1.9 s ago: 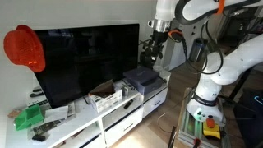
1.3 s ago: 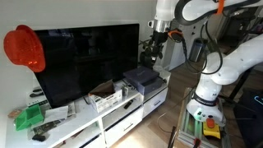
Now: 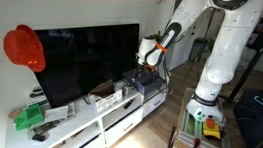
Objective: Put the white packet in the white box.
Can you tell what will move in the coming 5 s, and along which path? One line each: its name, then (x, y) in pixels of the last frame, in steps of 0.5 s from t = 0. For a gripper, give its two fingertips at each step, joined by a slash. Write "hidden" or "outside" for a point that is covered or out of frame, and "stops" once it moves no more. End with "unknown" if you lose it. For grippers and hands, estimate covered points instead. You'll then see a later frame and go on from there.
white packet: (125, 91) (125, 91) (125, 91) (125, 91) (125, 91) (125, 91) (125, 91) (127, 90) (129, 88) (129, 83) (127, 82)
gripper: (139, 77)/(133, 81) (139, 76)/(134, 81) (139, 77)/(133, 81) (136, 80)/(131, 84) (131, 82)/(126, 87) (126, 85)/(123, 88) (125, 87)/(123, 88) (126, 86)/(125, 87) (129, 83)/(128, 84) (127, 78)/(127, 80) (127, 77)/(126, 79)

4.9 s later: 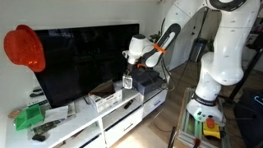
white packet: (127, 82) (122, 81) (115, 86) (111, 88) (110, 89) (109, 90) (108, 91) (109, 92) (110, 93) hidden hidden
gripper: (127, 77)/(126, 79) (122, 76)/(122, 78) (114, 81)/(115, 84) (111, 84)/(112, 86) (107, 85)/(108, 87) (105, 87)/(106, 89) (107, 87)/(107, 89) (109, 87)/(108, 89) (109, 87)/(108, 90) (106, 84)/(102, 90) (104, 83)/(98, 90)

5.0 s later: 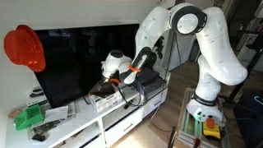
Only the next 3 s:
gripper: (104, 83)/(98, 90) (102, 85)/(97, 92) (107, 90)/(105, 99) (111, 90)/(111, 98) (108, 81)/(110, 89) (113, 64)/(114, 72) (120, 59)/(118, 67)

